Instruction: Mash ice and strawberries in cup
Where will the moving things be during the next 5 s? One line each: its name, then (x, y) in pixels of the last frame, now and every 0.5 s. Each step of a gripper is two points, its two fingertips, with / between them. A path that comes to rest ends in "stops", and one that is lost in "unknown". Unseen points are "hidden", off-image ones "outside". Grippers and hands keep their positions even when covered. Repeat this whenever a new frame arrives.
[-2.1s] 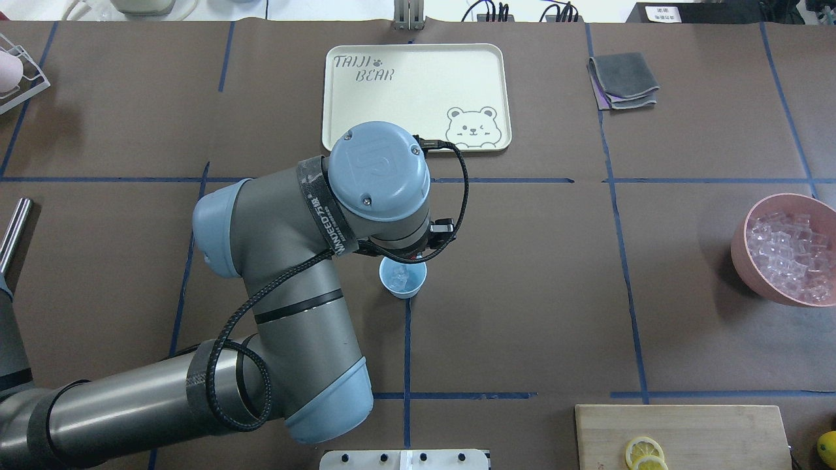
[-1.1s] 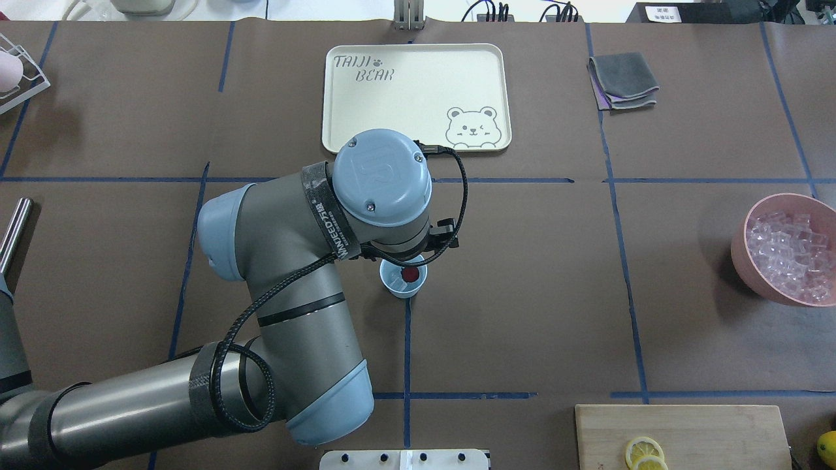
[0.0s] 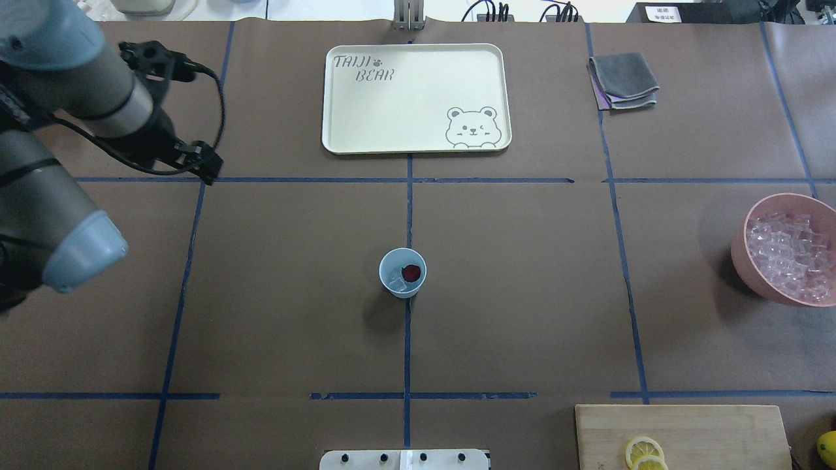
steel muddler with black tip: hidden (10, 248) (10, 248) (10, 248) (10, 248) (10, 248) (13, 245) (20, 239) (103, 192) (188, 144) (275, 129)
robot's left gripper: (162, 170)/(217, 182) outside/(41, 126) outside outside outside/(21, 205) outside/(34, 230) (3, 231)/(34, 236) (27, 219)/(40, 222) (98, 146)/(108, 152) (197, 94)/(205, 104) (282, 89)/(287, 102)

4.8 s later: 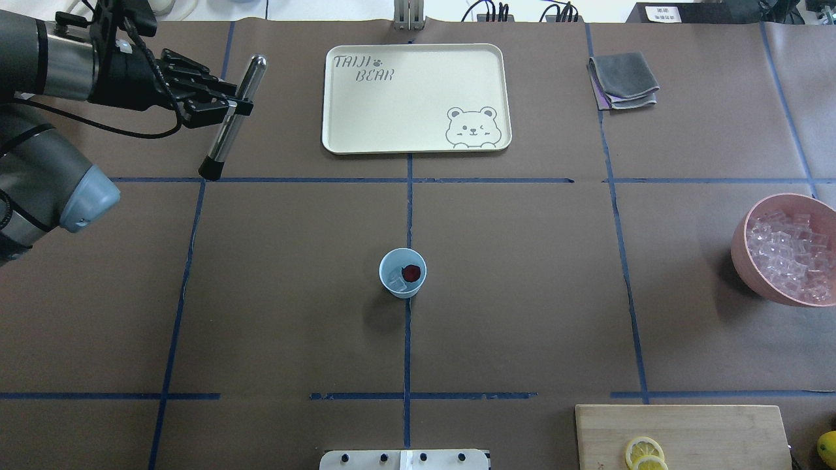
steel muddler with black tip: (232, 119) (322, 141) (381, 174) (399, 209) (401, 235) (405, 254) (410, 268) (411, 268) (411, 241) (426, 216) (412, 213)
robot's left gripper: (249, 96)/(255, 107) (329, 99)/(334, 114) (394, 158)/(399, 176) (405, 189)/(409, 206) (408, 217)/(412, 235) (411, 236)/(415, 253) (418, 254)/(422, 271) (418, 253)/(423, 270) (415, 226)/(421, 243) (434, 198)/(441, 216) (430, 191)/(440, 210)

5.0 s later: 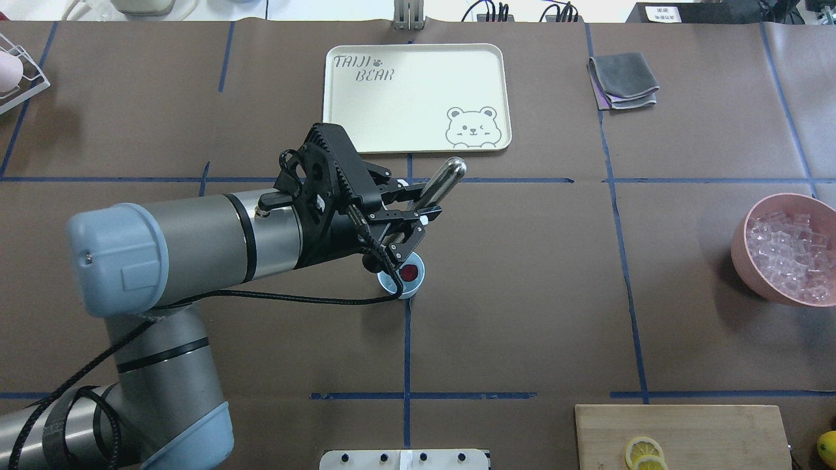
steel muddler with black tip: (410, 213) (340, 213) (244, 198) (120, 145) hidden hidden hidden (2, 243) (7, 250) stops
robot's left gripper: (426, 192)/(436, 210) (355, 190)/(368, 206) (258, 171)/(272, 184) (129, 121)/(146, 129) (25, 144)/(43, 147) outside/(2, 207) outside outside/(5, 227) (5, 236)/(21, 236) outside/(34, 235) outside

